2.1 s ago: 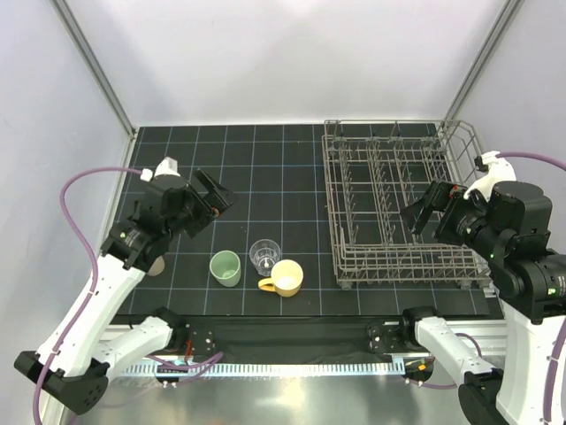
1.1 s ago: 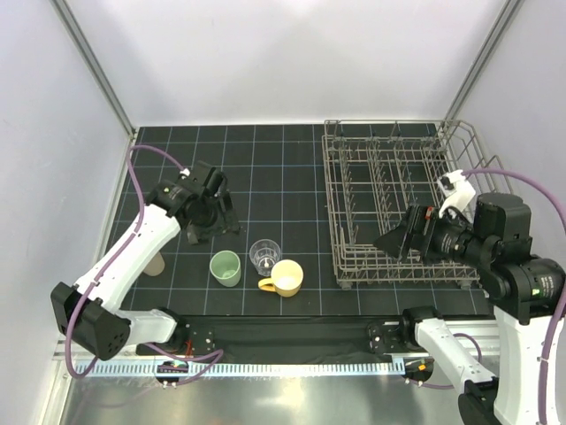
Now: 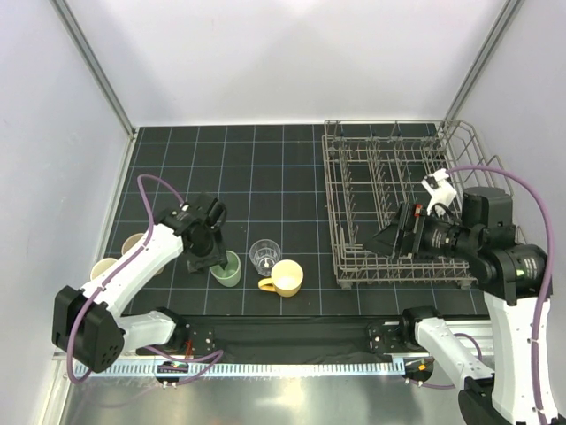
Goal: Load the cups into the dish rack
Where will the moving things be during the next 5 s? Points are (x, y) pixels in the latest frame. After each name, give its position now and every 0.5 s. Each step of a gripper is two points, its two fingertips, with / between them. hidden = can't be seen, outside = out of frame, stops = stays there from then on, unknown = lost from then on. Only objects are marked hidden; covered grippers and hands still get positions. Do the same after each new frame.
light green cup: (225, 268) (227, 268) (223, 252) (252, 197) (284, 166) (284, 168) (287, 172) (289, 174) (289, 176) (294, 184) (327, 179)
robot's left gripper: (206, 272)/(222, 267) (214, 274)/(217, 273) (208, 256)/(208, 256) (251, 192)/(251, 192) (276, 168)/(276, 168) (278, 174)/(278, 174) (278, 176)/(278, 176) (279, 177)/(279, 177) (282, 179)/(282, 179) (283, 185)/(281, 174) (253, 194)/(258, 180)
robot's right gripper: (365, 242)/(389, 245) (371, 237)/(398, 239) (372, 233)/(399, 234) (368, 223)/(390, 222) (359, 179)/(365, 179) (324, 156)/(326, 158) (321, 163)/(319, 161) (304, 169)/(302, 166) (301, 171)/(302, 169) (302, 179)/(307, 177) (331, 176)/(348, 177)

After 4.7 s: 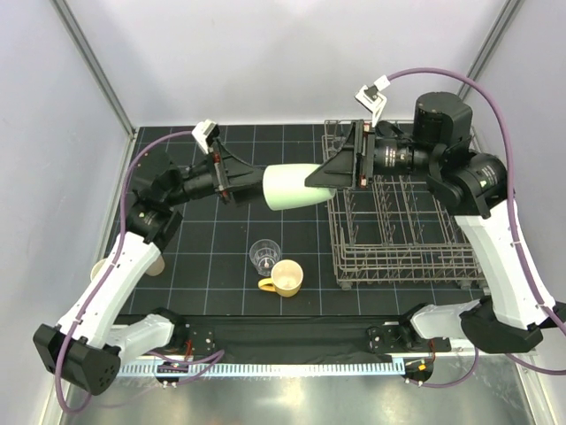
light green cup: (299, 186) (343, 175) (354, 205) (363, 233) (363, 244) (364, 250) (364, 253) (367, 255) (367, 256) (371, 260) (374, 264)
robot's left gripper: (272, 188)/(271, 175) (244, 197)/(254, 183) (231, 217)/(247, 204) (230, 221)/(247, 209) (231, 222)/(247, 209) (230, 223)/(247, 211) stops
robot's right gripper: (307, 180)/(315, 179) (341, 170)/(363, 171) (355, 200)/(379, 199) (355, 226)/(378, 224) (355, 239)/(378, 237) (356, 244)/(379, 242) (357, 247)/(380, 245) (359, 248)/(382, 247) (358, 249)/(381, 247) (361, 252)/(384, 250) (366, 259)/(389, 258)

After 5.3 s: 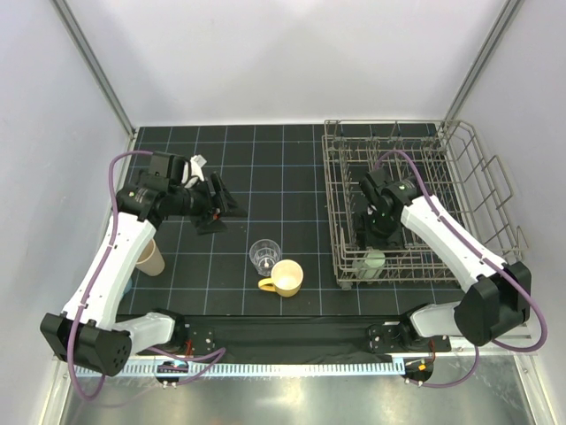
tall beige cup: (144, 254) (144, 254) (144, 254) (144, 254) (144, 254) (144, 254) (144, 254) (144, 254) (151, 252) (201, 207) (279, 148)
robot's left gripper: (229, 227)/(246, 215) (229, 228)/(246, 216) (230, 230)/(246, 218) (235, 245)/(252, 235) (172, 225)/(188, 209) (144, 226)/(157, 212) (142, 238)/(155, 225) (147, 244)/(159, 233) (159, 245)/(159, 245) (186, 203)/(186, 203) (283, 128)/(283, 128)
robot's right gripper: (361, 259)/(384, 259) (358, 261)/(380, 261) (357, 263)/(387, 263) (360, 227)/(392, 227) (357, 221)/(388, 221) (357, 222)/(387, 221) (355, 225)/(389, 225) (351, 234)/(383, 234) (351, 232)/(383, 232) (351, 228)/(382, 228) (349, 217)/(378, 214)

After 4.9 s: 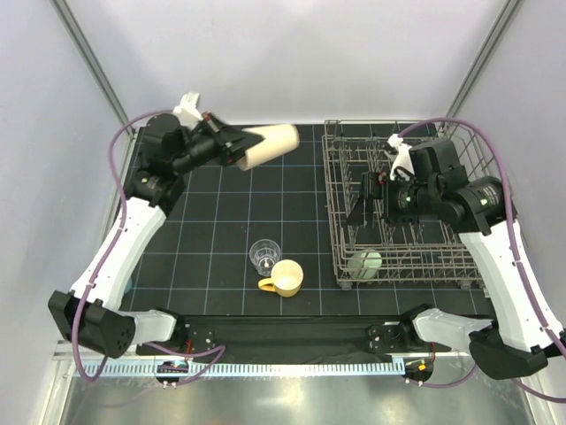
tall beige cup: (266, 146) (320, 152) (338, 155) (339, 162) (337, 168) (335, 173) (334, 175) (334, 176) (333, 177) (348, 177) (387, 191)
robot's left gripper: (260, 138)/(261, 137) (316, 135)/(316, 135) (324, 152)/(324, 152) (324, 162)/(324, 162) (322, 166)/(322, 166) (320, 170)/(320, 170) (319, 173)/(319, 172) (319, 173)/(319, 173) (319, 172)/(318, 172) (300, 164)/(293, 150) (264, 181)/(278, 168)
robot's right gripper: (349, 221)/(379, 220) (354, 198)/(379, 189) (350, 182)/(373, 168) (348, 178)/(368, 164) (340, 178)/(354, 167) (338, 180)/(348, 170) (336, 187)/(345, 175) (335, 190)/(345, 177) (336, 188)/(344, 177) (341, 192)/(355, 185) (384, 186)/(410, 192)

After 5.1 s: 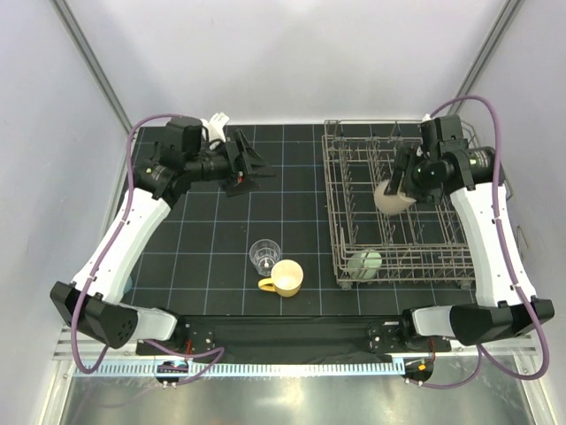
tall beige cup: (395, 196) (401, 231) (401, 243) (402, 250) (402, 253) (402, 254) (402, 254) (404, 253) (407, 250) (405, 241) (410, 232)
robot's left gripper: (261, 186)/(277, 173) (254, 199)/(274, 186) (254, 204)/(274, 190) (249, 210)/(269, 196) (246, 214)/(265, 200) (245, 214)/(265, 200) (250, 214)/(268, 199) (251, 216)/(269, 201) (253, 216)/(271, 201) (250, 229)/(268, 216) (248, 227)/(266, 214)
robot's right gripper: (388, 193)/(414, 199) (393, 226)/(418, 233) (393, 239)/(418, 247) (394, 244)/(420, 251) (393, 249)/(418, 257) (392, 250)/(417, 258) (392, 251)/(417, 259) (392, 253)/(417, 260) (396, 251)/(421, 261) (395, 237)/(419, 246) (403, 223)/(428, 231)

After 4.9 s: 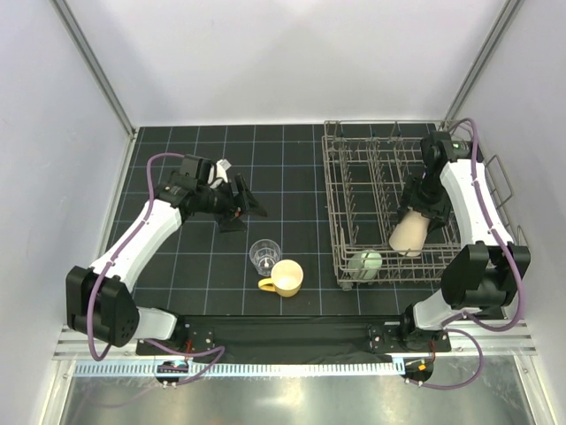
tall beige cup: (410, 232) (407, 236) (408, 247) (407, 248) (404, 250) (402, 248) (404, 239) (409, 225) (408, 216) (400, 217) (390, 224)
robot's left gripper: (248, 227)/(266, 214) (248, 227)/(266, 215) (247, 230)/(265, 218) (247, 232)/(265, 220) (247, 233)/(265, 221) (247, 234)/(265, 221) (247, 236)/(265, 224) (245, 239)/(263, 227) (243, 242)/(261, 230) (240, 240)/(259, 228) (236, 239)/(256, 226)
robot's right gripper: (403, 223)/(427, 231) (401, 226)/(426, 235) (400, 239)/(425, 248) (401, 238)/(426, 248) (397, 245)/(421, 254) (393, 245)/(419, 252) (397, 230)/(423, 237) (413, 197)/(439, 206) (401, 210)/(426, 218) (396, 203)/(420, 210) (384, 218)/(408, 223)

